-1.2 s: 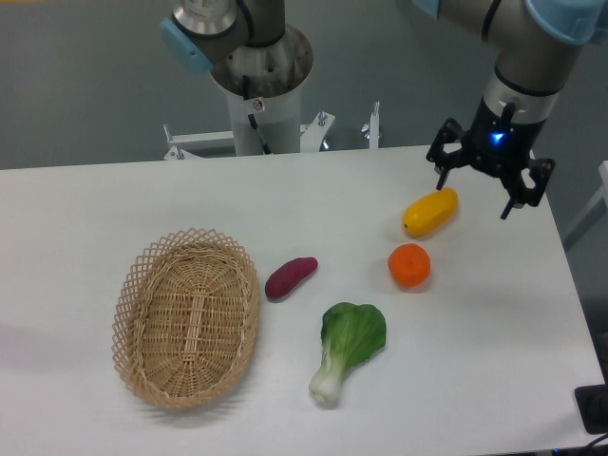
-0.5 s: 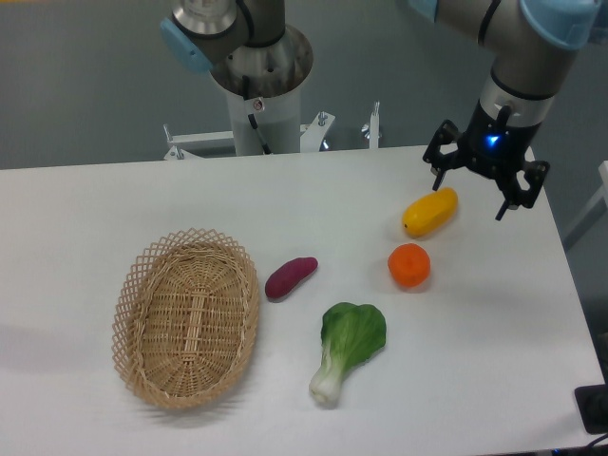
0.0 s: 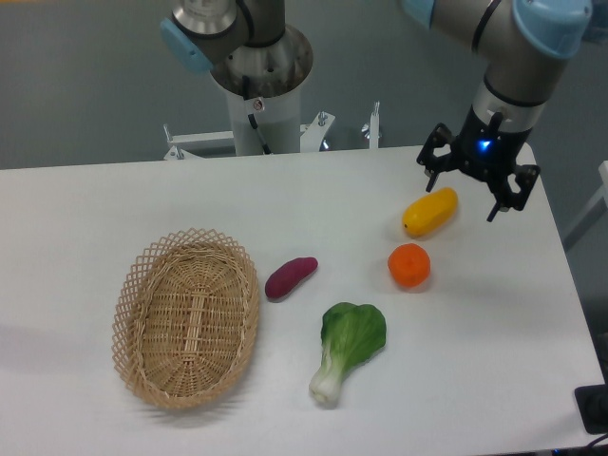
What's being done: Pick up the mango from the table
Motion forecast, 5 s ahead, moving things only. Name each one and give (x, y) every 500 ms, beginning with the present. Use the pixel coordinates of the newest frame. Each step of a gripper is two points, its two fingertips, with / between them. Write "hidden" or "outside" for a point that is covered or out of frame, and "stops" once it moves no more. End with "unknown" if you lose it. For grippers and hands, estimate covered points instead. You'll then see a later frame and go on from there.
yellow mango: (429, 212) (429, 212) (429, 212) (429, 212) (429, 212) (429, 212) (429, 212) (428, 211) (445, 210) (426, 220) (400, 232)
gripper: (488, 216)/(432, 189) (473, 221)/(424, 192) (471, 221)/(431, 190) (464, 220)/(428, 190) (451, 223)/(418, 193) (441, 223)/(409, 192) (438, 219)/(412, 196) (436, 217)/(418, 201) (457, 214)/(436, 198) (453, 222)/(426, 209) (422, 240)/(389, 230)

